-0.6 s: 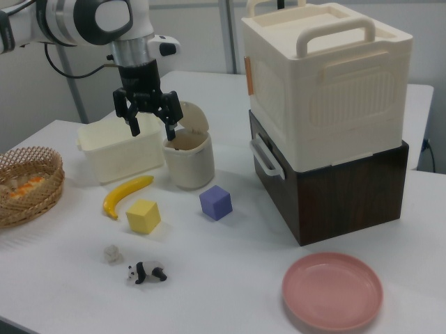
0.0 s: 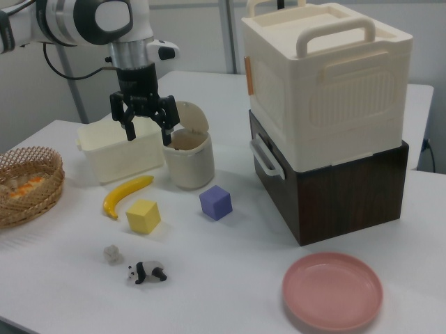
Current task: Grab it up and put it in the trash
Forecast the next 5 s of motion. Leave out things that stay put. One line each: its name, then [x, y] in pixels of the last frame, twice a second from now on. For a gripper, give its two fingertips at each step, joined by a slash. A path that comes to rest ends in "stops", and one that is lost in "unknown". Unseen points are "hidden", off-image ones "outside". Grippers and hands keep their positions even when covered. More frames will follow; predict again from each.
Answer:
gripper: [167, 145]/[134, 140] [167, 145]/[134, 141] [167, 145]/[134, 141] [166, 145]/[134, 141] [166, 147]/[133, 143] [158, 157]/[125, 153] [136, 204]/[103, 203] [119, 228]/[88, 228] [121, 243]/[94, 244] [119, 255]/[98, 256] [114, 253]/[104, 254]

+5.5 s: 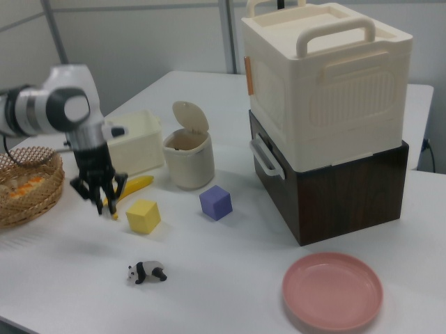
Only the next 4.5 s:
white crumpled paper ball: [107, 212] [119, 185] [131, 159] [146, 135] [171, 125] [177, 127] [183, 129] hidden hidden hidden
gripper: [113, 214]/[103, 215] [116, 140]/[105, 141] [139, 136]/[128, 137] [151, 140]/[140, 141] [181, 125]/[172, 126] [192, 119]/[184, 119] [189, 129]/[181, 128] [195, 123]/[170, 122] [159, 122]/[132, 120] [152, 131]/[123, 130]

